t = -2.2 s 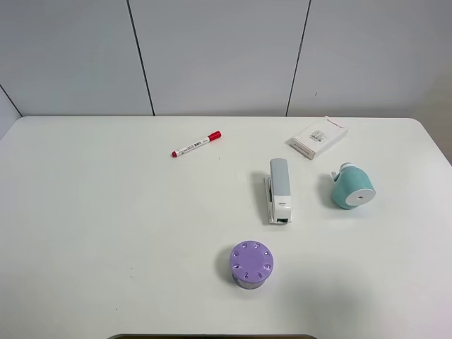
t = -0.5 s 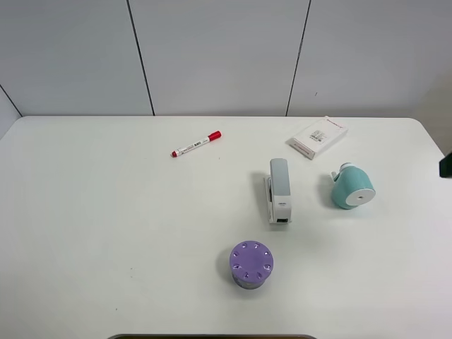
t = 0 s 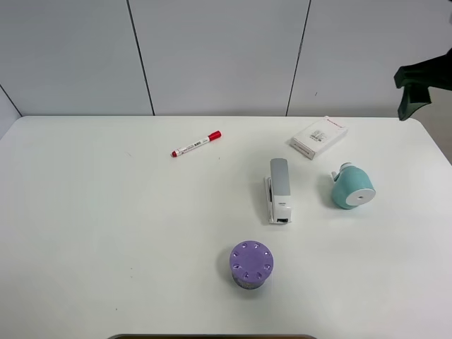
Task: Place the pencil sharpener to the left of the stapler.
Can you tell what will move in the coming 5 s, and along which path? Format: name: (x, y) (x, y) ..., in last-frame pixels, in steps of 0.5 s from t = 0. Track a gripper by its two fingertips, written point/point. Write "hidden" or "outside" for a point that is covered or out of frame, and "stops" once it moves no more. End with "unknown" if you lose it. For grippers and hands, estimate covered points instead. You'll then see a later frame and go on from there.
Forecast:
teal pencil sharpener: (353, 186) (353, 186) (353, 186) (353, 186) (353, 186) (353, 186) (353, 186) (356, 176) (357, 151) (314, 148) (252, 161)
black robot gripper: (401, 120)/(451, 117) (359, 165)/(409, 161) (348, 182)/(393, 177) (340, 192)/(383, 186) (331, 202)/(374, 195) (332, 201)/(372, 194) (333, 201)/(371, 192) (335, 190)/(374, 181) (334, 163)/(376, 155) (292, 161)/(331, 151) (232, 176)/(266, 160)

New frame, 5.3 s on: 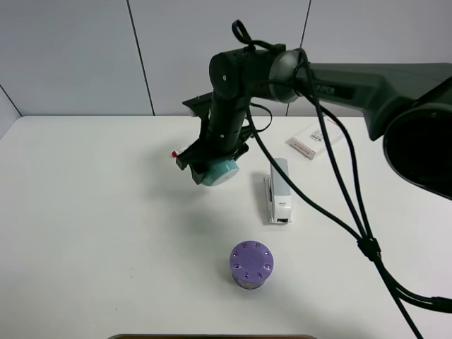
teal pencil sharpener: (217, 167) (218, 183) (218, 188) (217, 188) (213, 186) stops
black robot gripper: (198, 184)/(230, 165) (202, 200)/(232, 180) (203, 206)/(233, 185) (202, 206)/(233, 184) (199, 204)/(233, 182) (193, 188)/(228, 166) (180, 147)/(218, 128) (190, 90)/(235, 71) (246, 92)/(295, 66) outside outside

